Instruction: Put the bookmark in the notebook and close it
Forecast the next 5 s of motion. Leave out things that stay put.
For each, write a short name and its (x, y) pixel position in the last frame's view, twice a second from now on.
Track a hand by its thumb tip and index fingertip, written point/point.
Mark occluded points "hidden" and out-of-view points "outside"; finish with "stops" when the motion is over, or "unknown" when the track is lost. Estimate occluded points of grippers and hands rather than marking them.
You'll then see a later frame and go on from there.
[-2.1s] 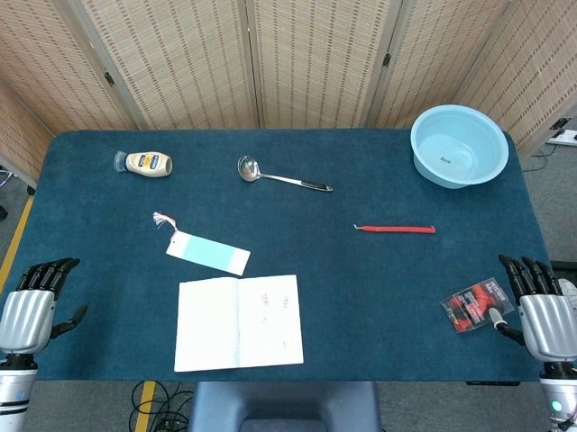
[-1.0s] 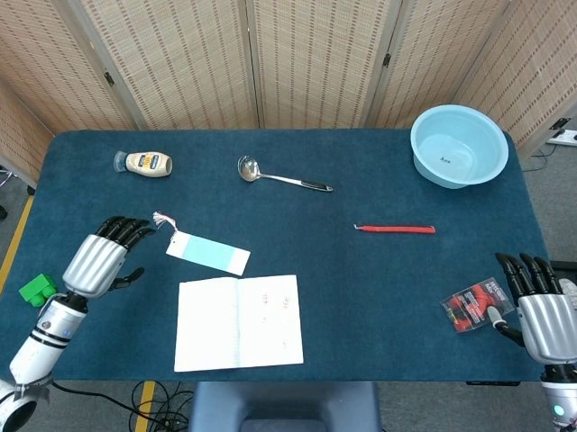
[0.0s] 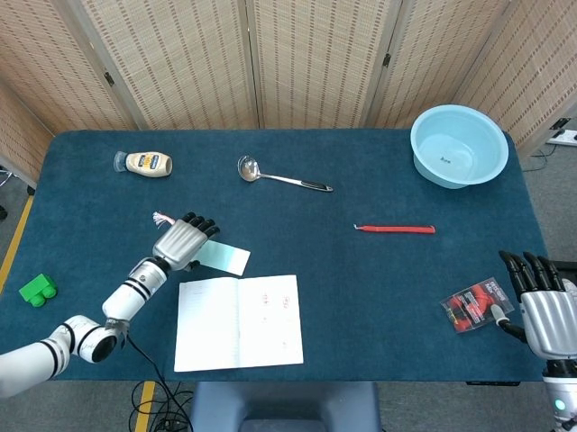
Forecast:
light blue and white bookmark with tassel: (207, 253) (207, 253) (207, 253) (207, 253) (207, 253) (207, 253) (208, 250) (227, 257) (259, 296) (268, 319) (264, 321)
left robot hand: (198, 263)/(218, 230) (194, 268)/(217, 235) (194, 270)/(217, 237) (194, 270)/(218, 239) (195, 269)/(218, 239) (195, 269)/(217, 238) (197, 265)/(216, 234) (215, 266)/(235, 239) (251, 299)/(273, 283) (262, 324)/(286, 313) (260, 327)/(284, 320)
right robot hand: (494, 306)/(500, 251) (497, 307)/(503, 252) (499, 308)/(506, 253) (501, 309)/(508, 254) (502, 310)/(509, 255) (501, 309)/(509, 255) (502, 310)/(509, 255) (502, 309)/(510, 254) (503, 311)/(511, 256) (504, 312)/(513, 257) (506, 313)/(515, 258)

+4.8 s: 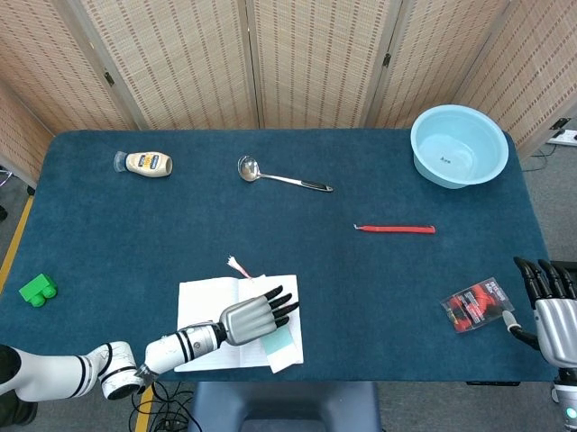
light blue and white bookmark with tassel: (269, 322) (258, 320) (261, 319) (261, 317) (261, 317) (261, 317) (261, 317) (257, 316) stops
left robot hand: (264, 328)/(288, 320) (253, 327)/(278, 320) (252, 325)/(277, 316) (250, 329)/(274, 318) (258, 348)/(283, 337) (273, 354)/(296, 344) (270, 352)/(292, 339) (265, 354)/(285, 340) (259, 356)/(279, 343) (258, 356)/(279, 344) (252, 327)/(270, 311)

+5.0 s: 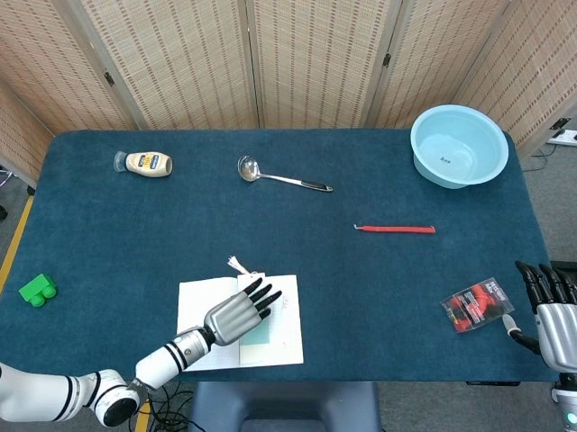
left robot hand: (252, 327)/(270, 311) (246, 295)/(264, 281) (242, 282)/(257, 265) (243, 283)/(258, 270) (243, 287)/(258, 274) (241, 281)/(257, 260) (210, 289)/(231, 260) (191, 307)/(215, 276) (178, 334)/(207, 302) (168, 354)/(201, 321) (171, 361)/(203, 327)
right robot hand: (505, 316)/(516, 262) (505, 315)/(515, 261) (506, 315)/(517, 261) (506, 315)/(517, 262) (508, 316)/(518, 262) (509, 315)/(520, 261) (503, 314)/(511, 259) (496, 312)/(501, 258) (488, 311)/(491, 257) (481, 311)/(482, 257) (480, 312)/(481, 257)

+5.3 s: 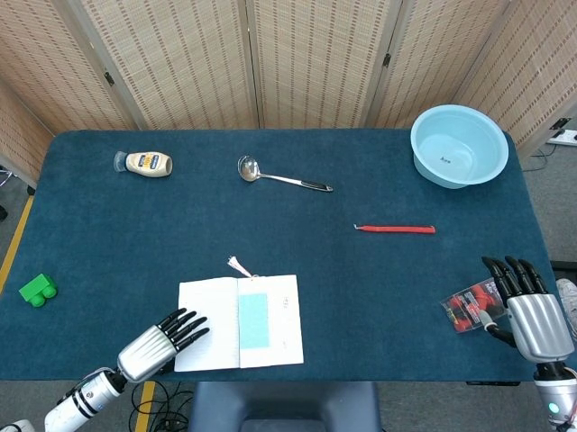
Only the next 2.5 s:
light blue and white bookmark with tassel: (253, 320) (256, 318) (263, 313) (268, 311) stops
notebook with cream and yellow cover: (239, 323) (242, 322) (248, 316) (267, 311) (281, 311) (284, 311)
left robot hand: (178, 364)/(209, 329) (184, 362)/(215, 327) (191, 357)/(221, 314) (226, 343)/(254, 301) (268, 334)/(300, 295) (259, 314)/(284, 266)
right robot hand: (481, 312)/(482, 257) (484, 312)/(485, 258) (487, 312)/(490, 258) (493, 311)/(499, 257) (501, 312)/(509, 258) (502, 312)/(509, 257)

